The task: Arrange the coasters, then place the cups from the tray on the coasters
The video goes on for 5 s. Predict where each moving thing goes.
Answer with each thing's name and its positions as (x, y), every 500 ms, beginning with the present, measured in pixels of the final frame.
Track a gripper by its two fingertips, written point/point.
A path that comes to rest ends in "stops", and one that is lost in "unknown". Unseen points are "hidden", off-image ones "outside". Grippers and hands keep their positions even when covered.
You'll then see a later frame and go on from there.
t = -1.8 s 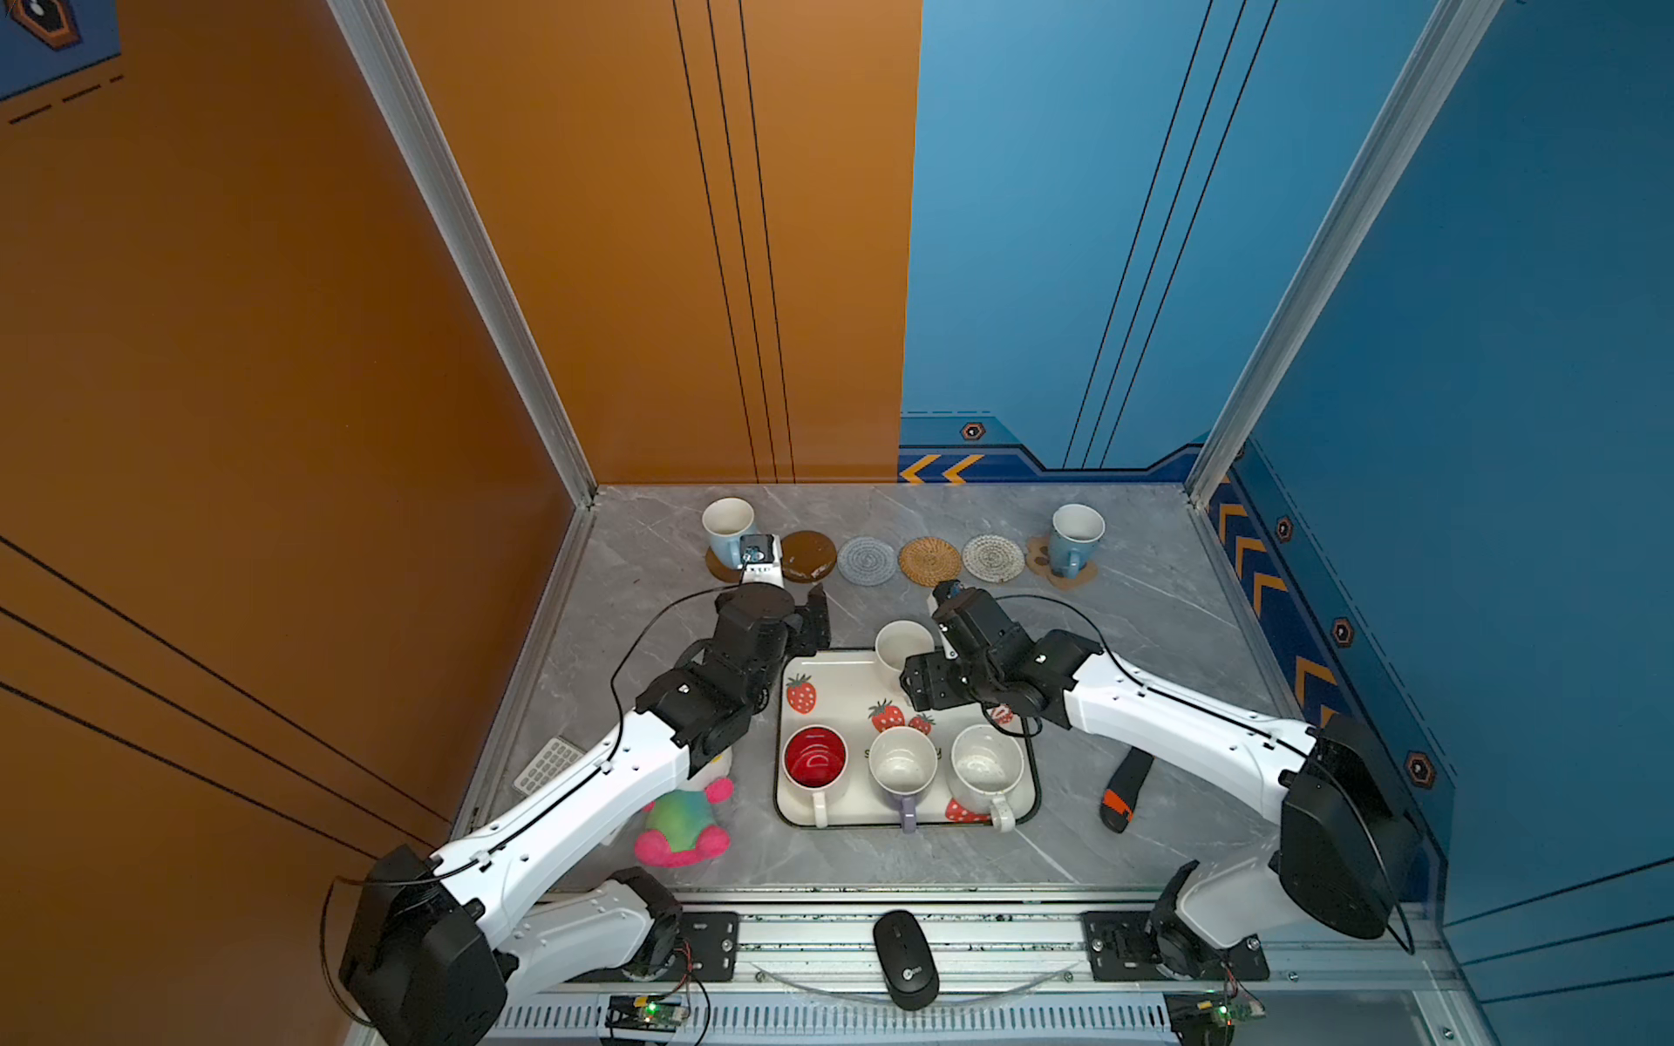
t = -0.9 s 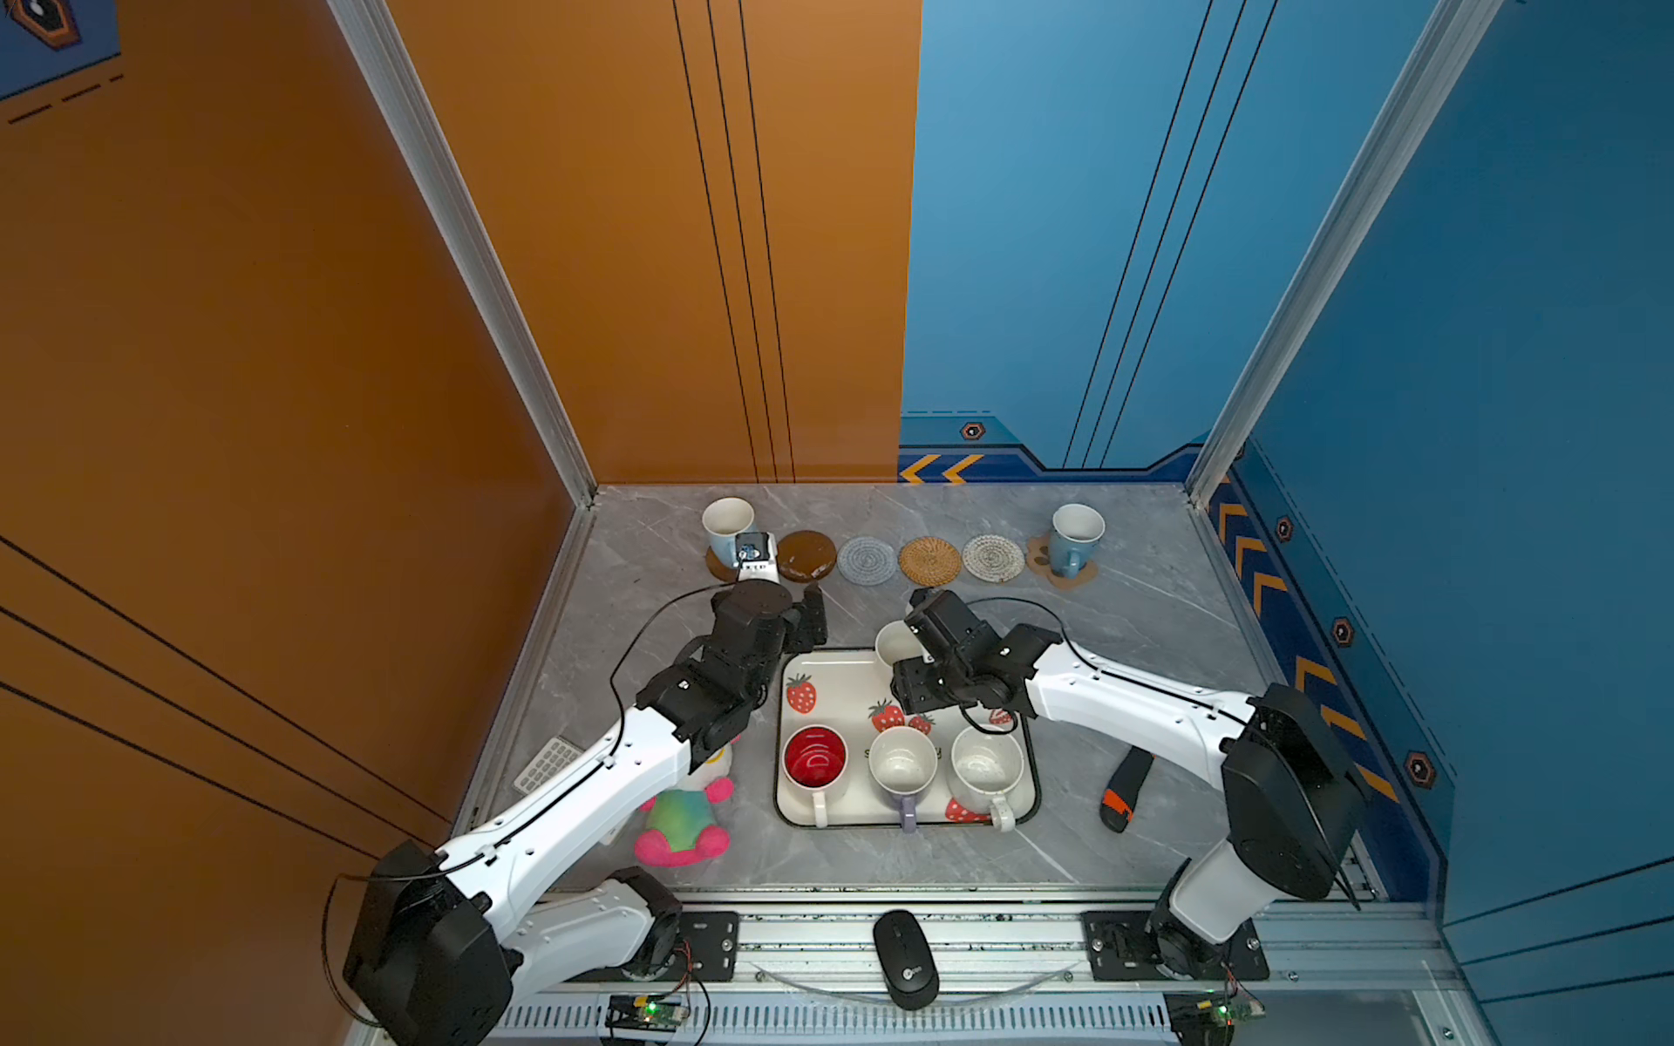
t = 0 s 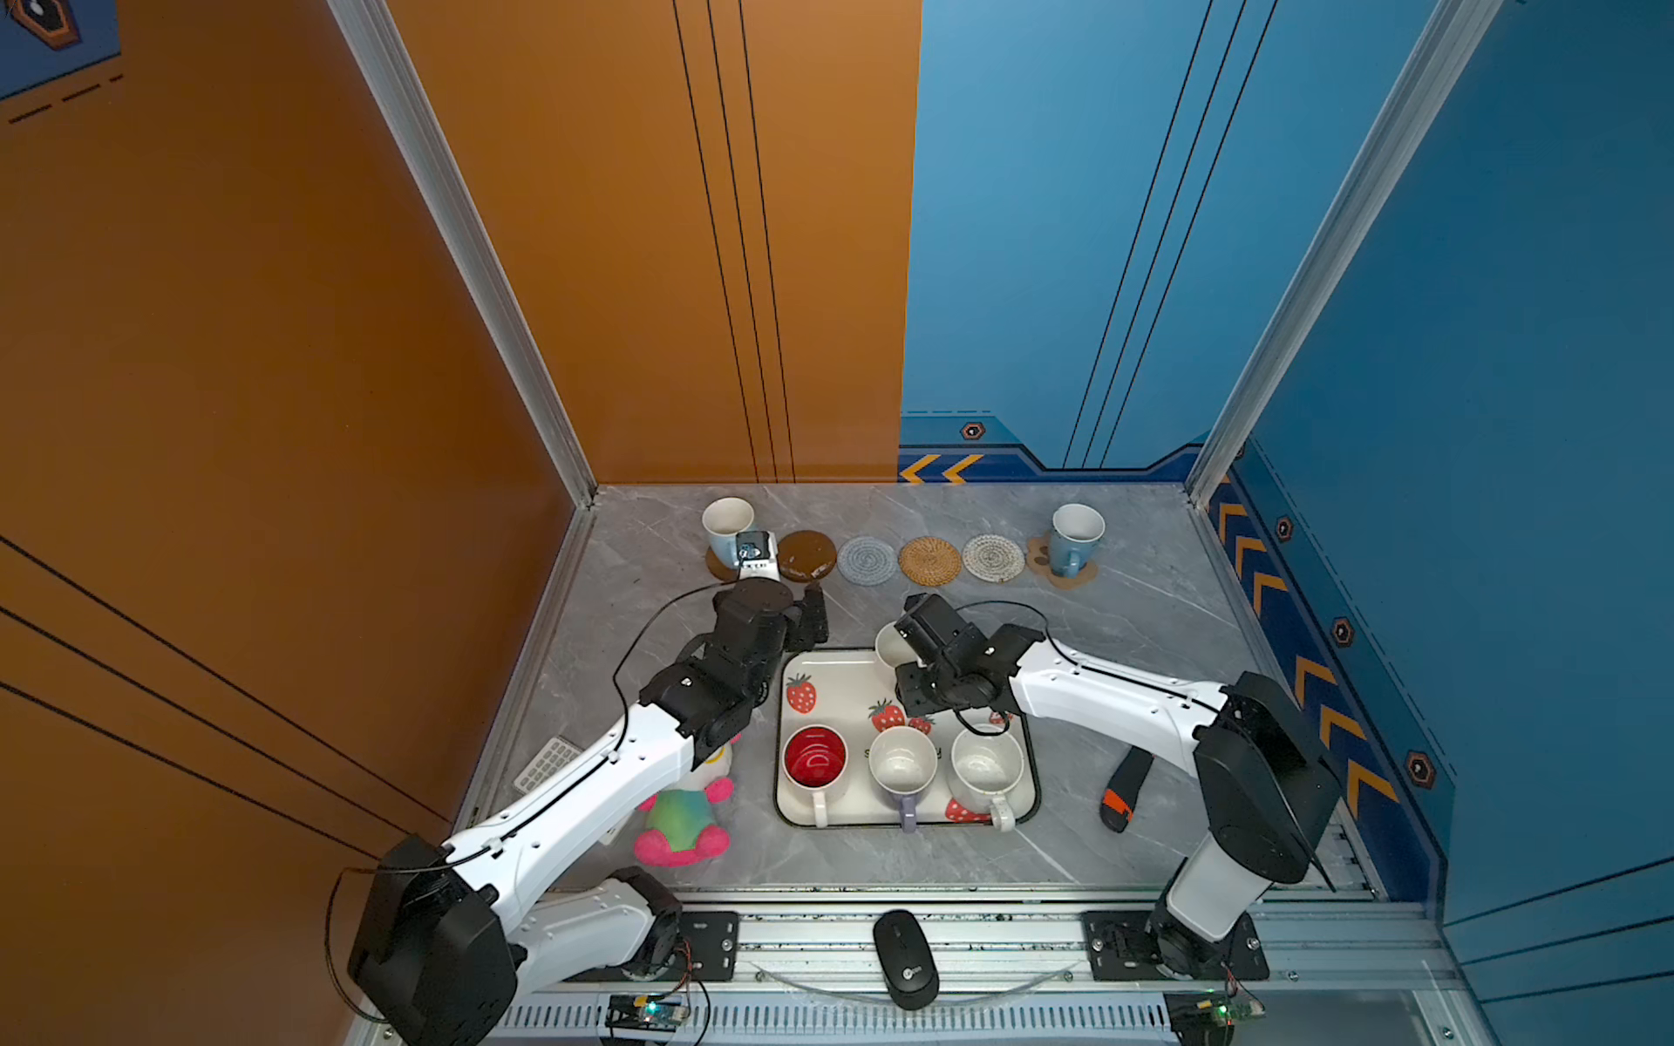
white speckled mug: (905, 654) (905, 654) (905, 654) (905, 654) (905, 654) (905, 654) (907, 651) (918, 638) (942, 607) (970, 567) (994, 533)
robot's right gripper: (901, 694)/(930, 686) (900, 697)/(927, 689) (902, 693)/(923, 687) (906, 693)/(917, 690) (909, 691)/(916, 689) (910, 693)/(917, 691) (916, 691)/(923, 689) (922, 677)/(928, 675) (949, 649)/(955, 647) (976, 604)/(982, 603) (996, 567)/(1003, 566)

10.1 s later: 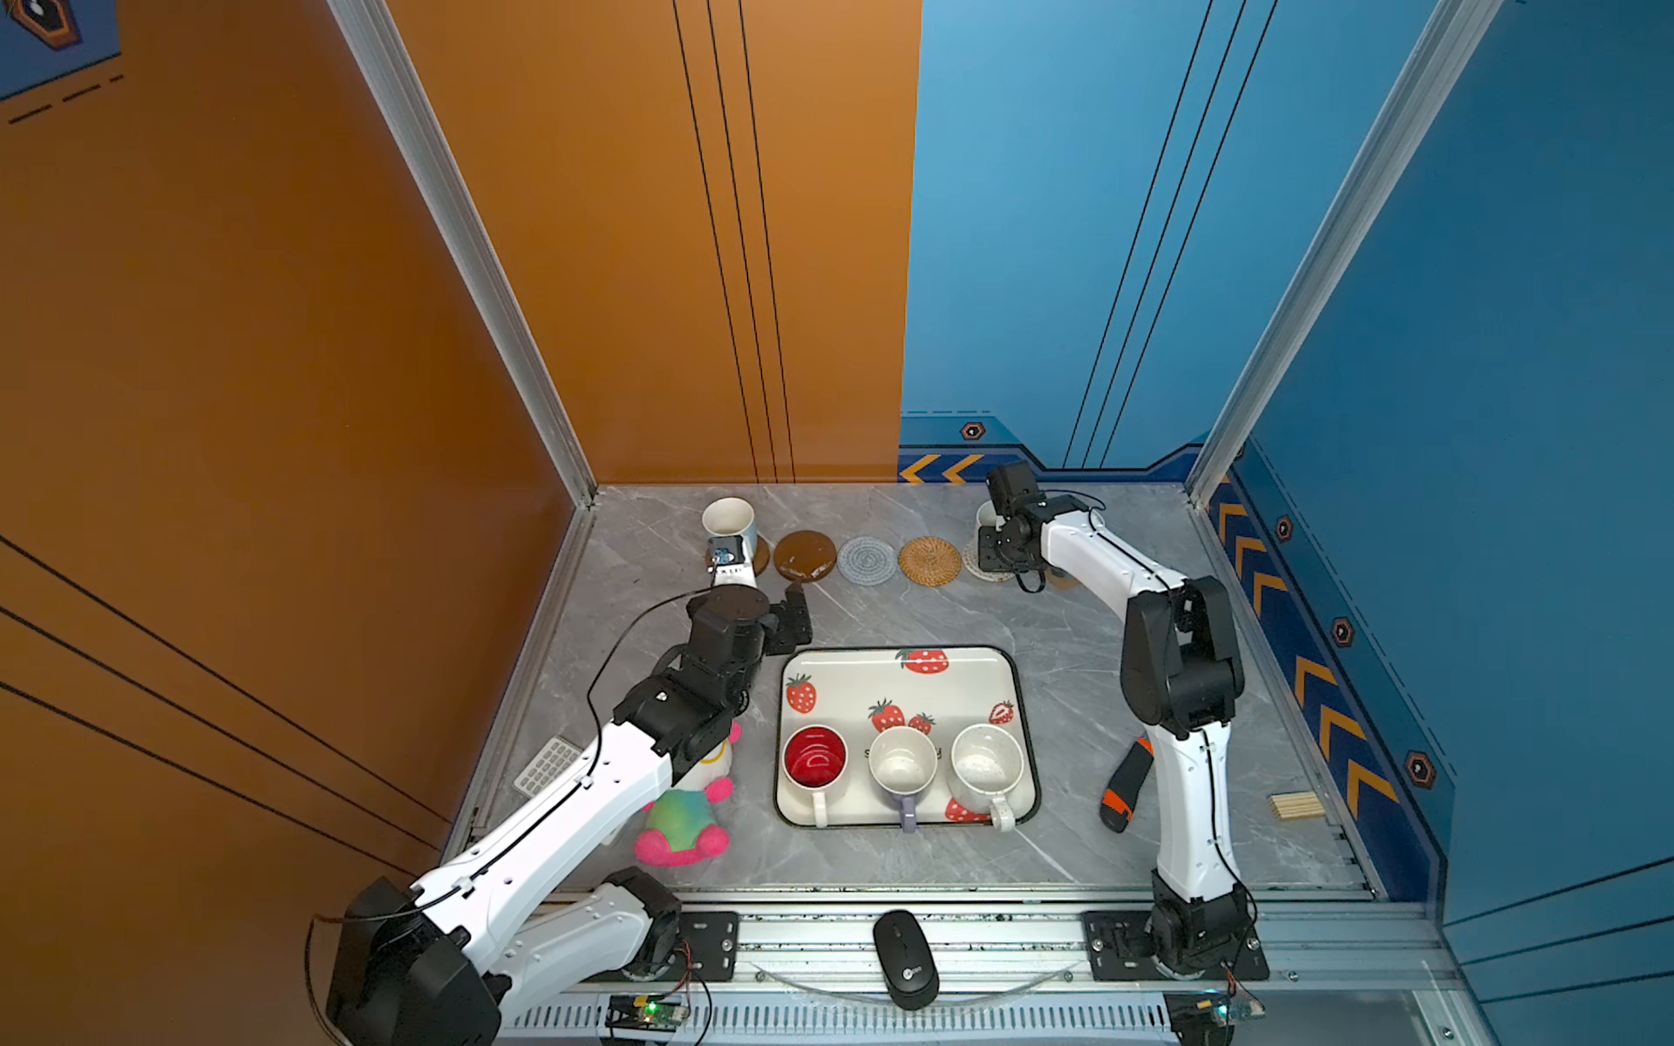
robot's left gripper: (732, 592)/(796, 584) (731, 591)/(794, 584) (728, 594)/(792, 587) (727, 595)/(791, 588) (740, 599)/(802, 593) (740, 596)/(803, 591) (750, 646)/(811, 649) (780, 746)/(832, 754) (788, 800)/(840, 807) (802, 803)/(843, 806) (812, 803)/(844, 804)
robot's right gripper: (999, 558)/(1005, 558) (997, 556)/(1009, 556) (987, 553)/(1019, 556) (991, 530)/(1037, 535) (962, 558)/(1019, 561) (963, 562)/(1019, 571) (948, 565)/(1001, 575) stops

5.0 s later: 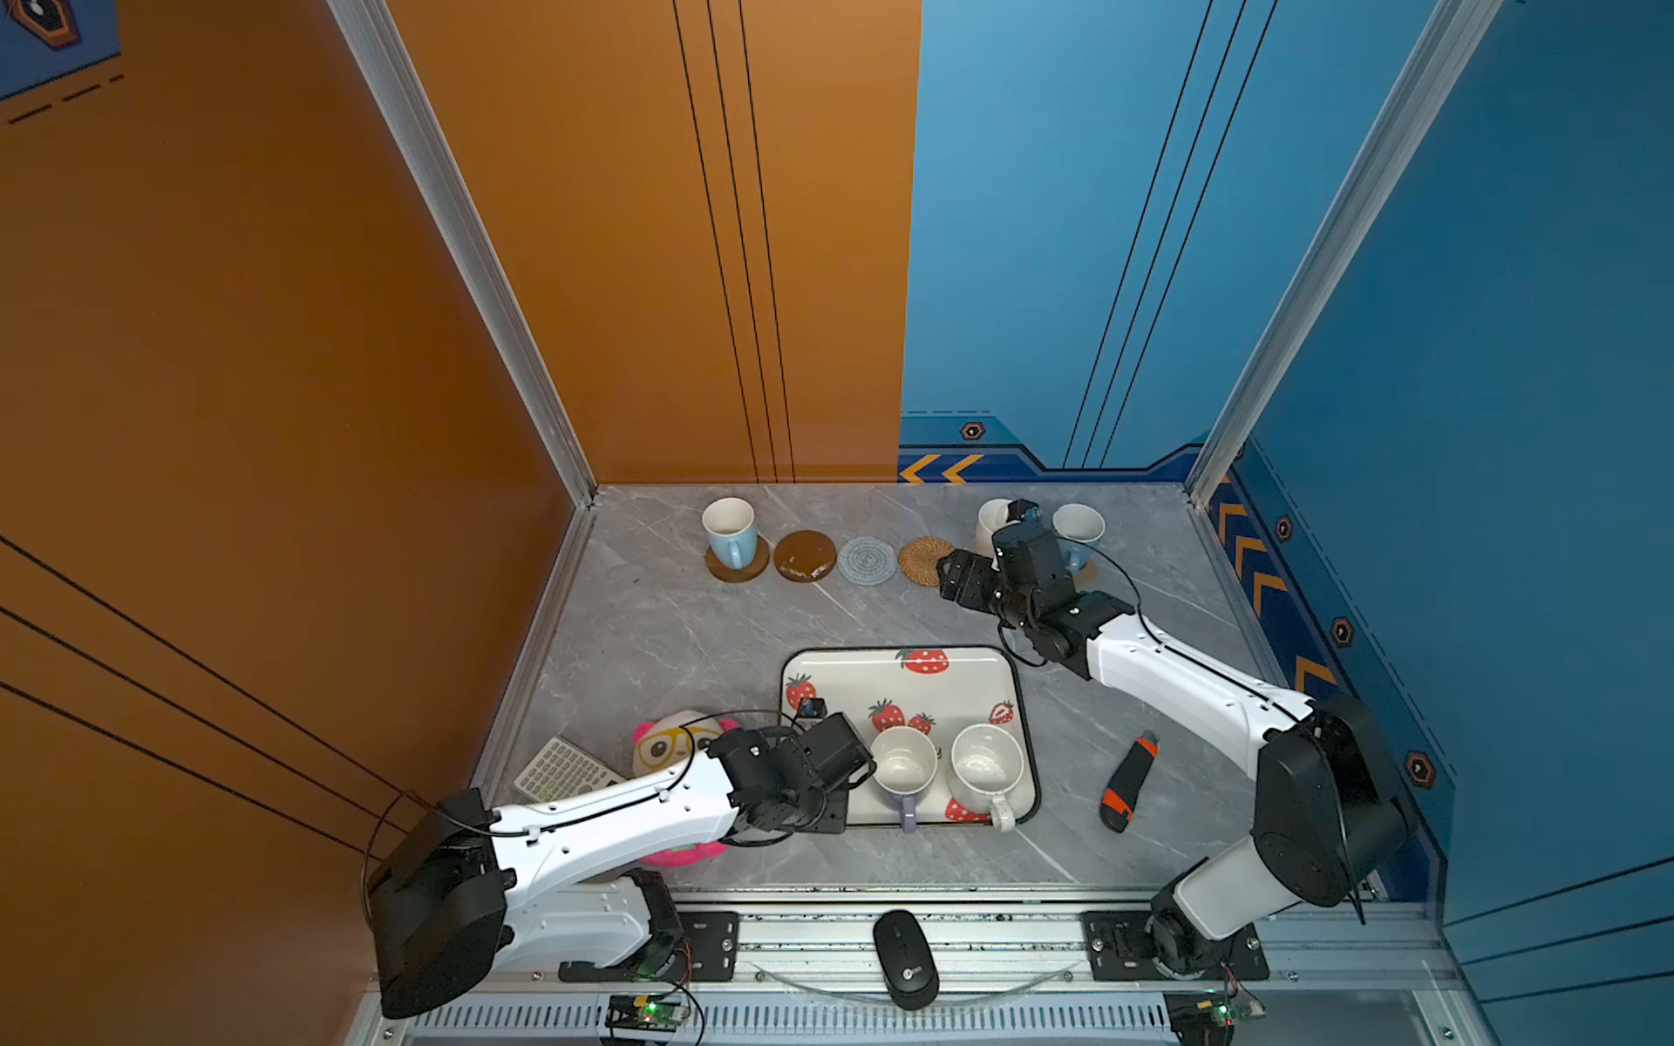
robot's left gripper: (812, 803)/(844, 804) (811, 804)/(829, 804) (810, 803)/(829, 803) (813, 803)/(828, 803) (817, 802)/(827, 803) (817, 801)/(827, 801) (813, 799)/(823, 799) (809, 790)/(819, 790) (814, 774)/(823, 774) (809, 752)/(819, 752) (807, 713)/(816, 713)

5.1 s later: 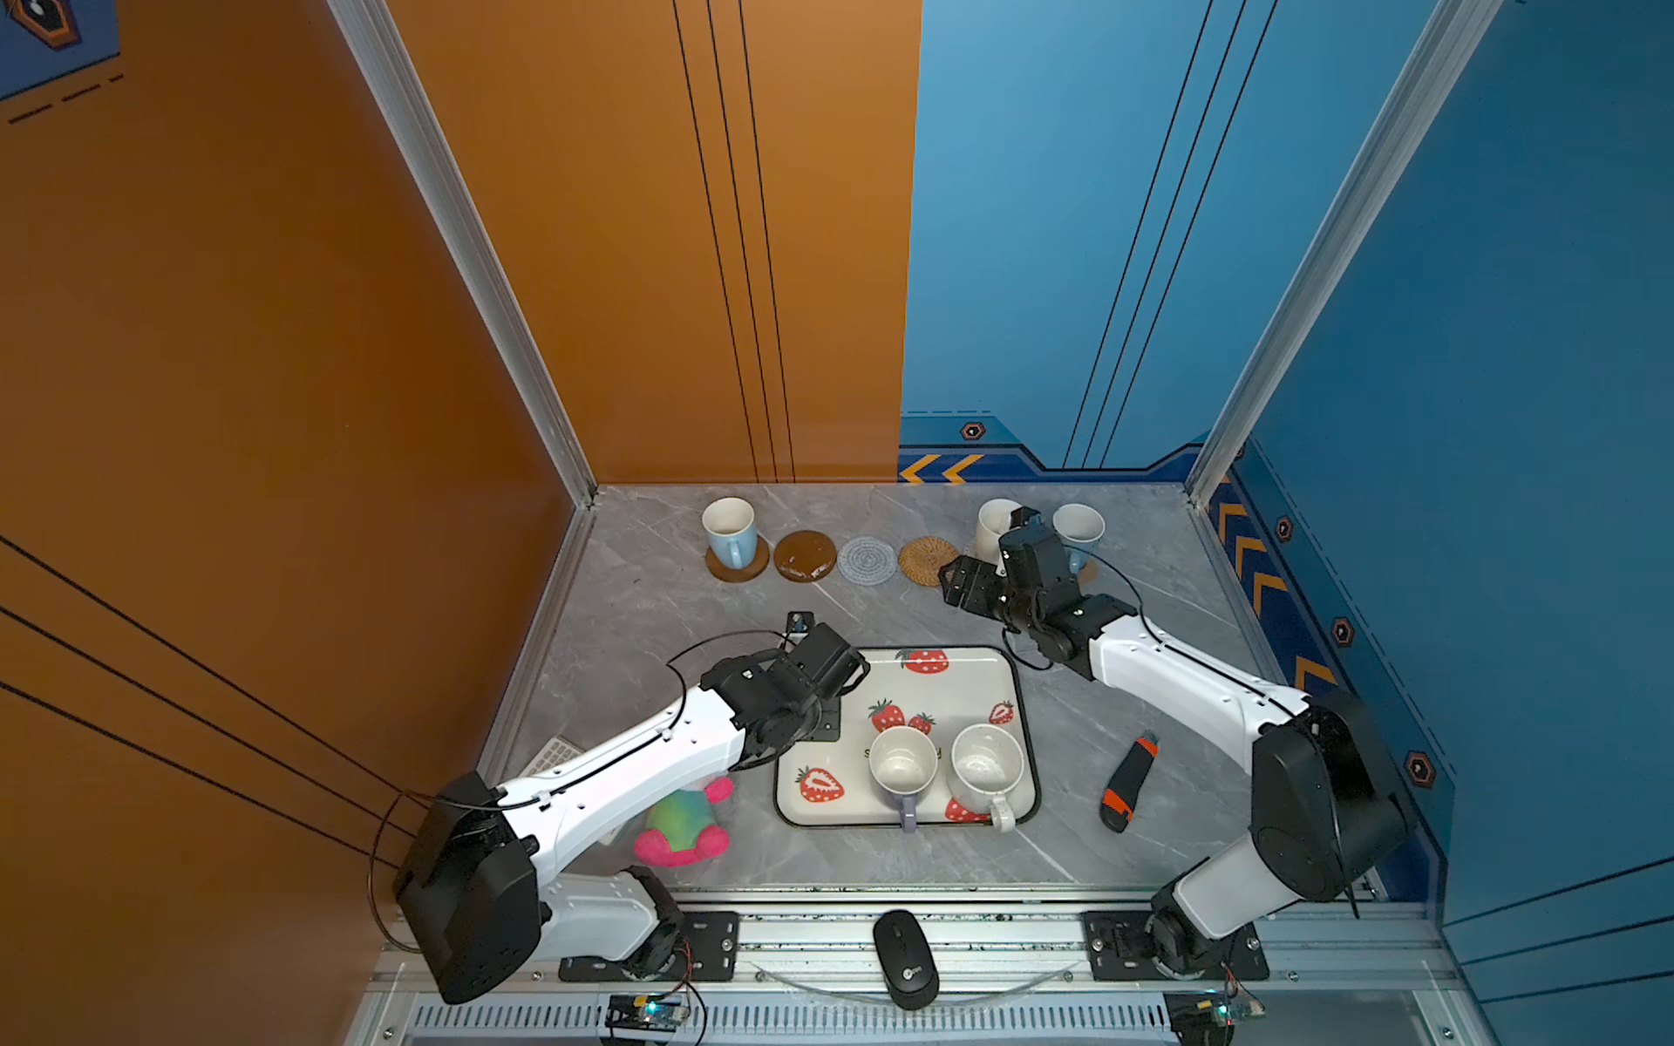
robot's left gripper: (807, 706)/(816, 706) (806, 659)/(815, 659) (811, 623)/(820, 622) (813, 578)/(821, 577) (820, 562)/(828, 561) (811, 562)/(819, 562) stops

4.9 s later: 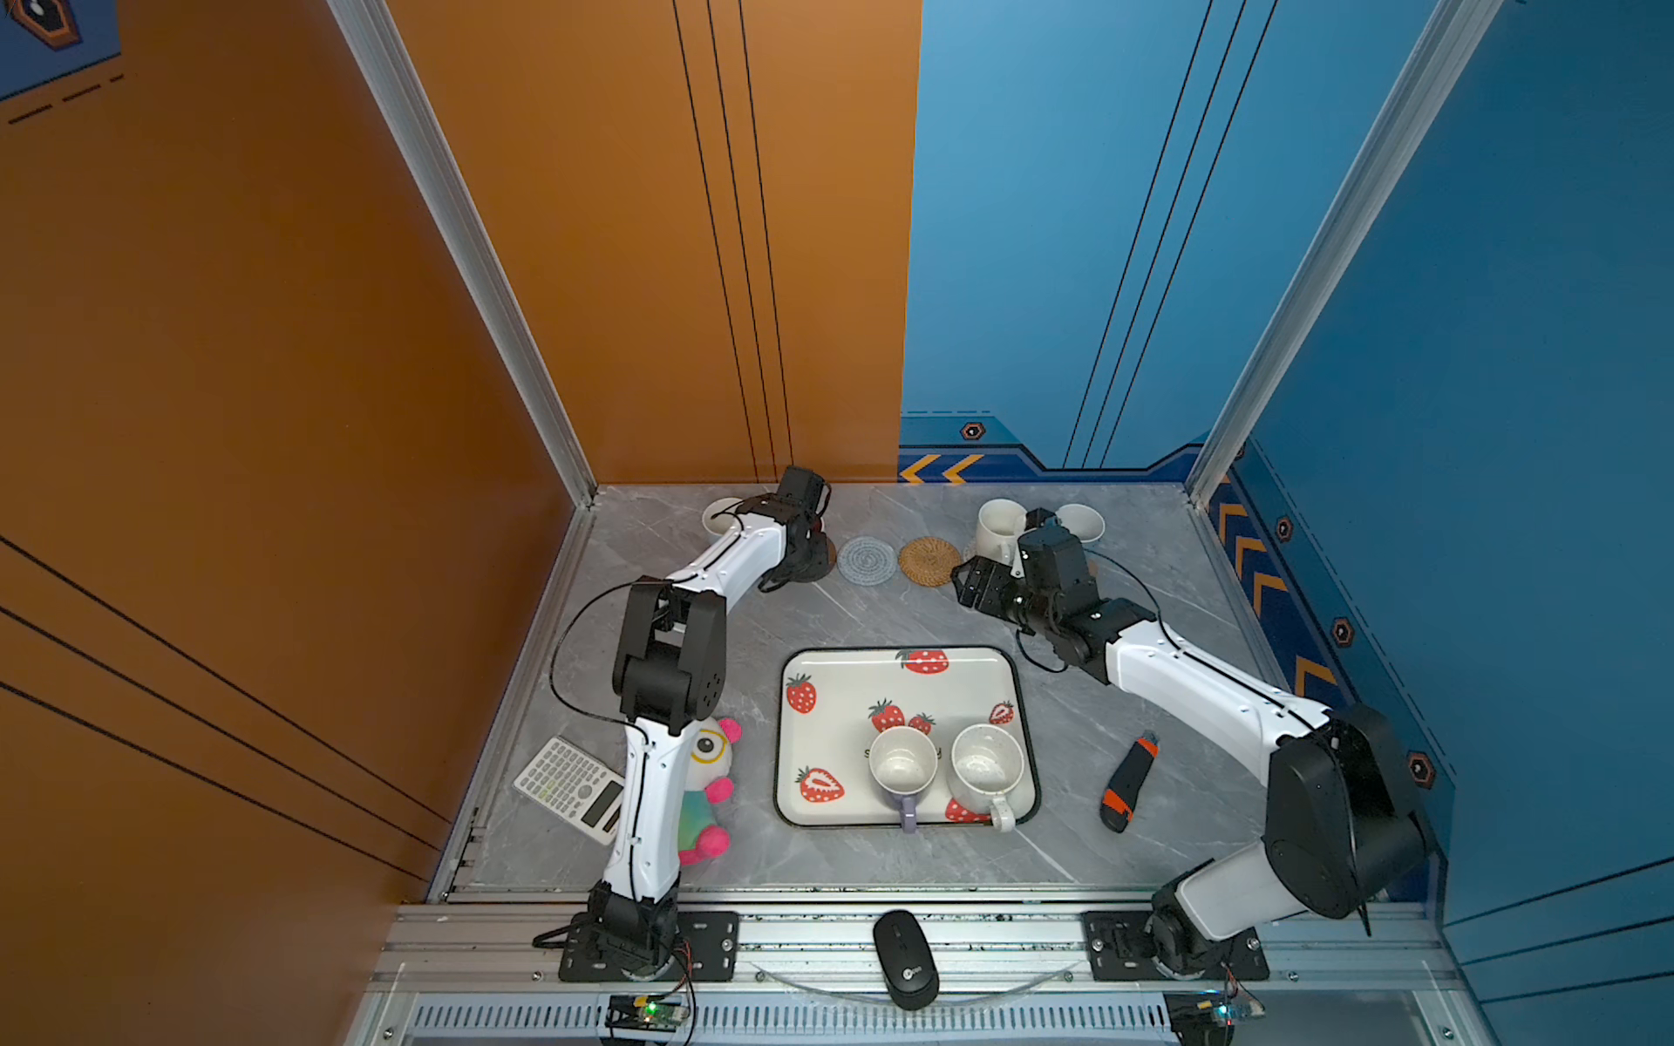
robot's left gripper: (800, 564)/(807, 563) (801, 562)/(808, 561) (802, 561)/(809, 560) (803, 558)/(814, 556) (798, 565)/(815, 562) (782, 546)/(804, 543) (777, 549)/(817, 546) (758, 581)/(810, 578) (770, 585)/(823, 584) stops
robot's right gripper: (957, 574)/(1001, 589) (957, 574)/(1001, 589) (957, 574)/(1001, 589) (958, 573)/(1002, 588) (958, 573)/(1002, 588) (950, 577)/(995, 591) (936, 570)/(983, 580) (956, 587)/(1010, 589) (982, 667)/(1043, 657) (992, 754)/(1052, 738) (1000, 807)/(1048, 791)

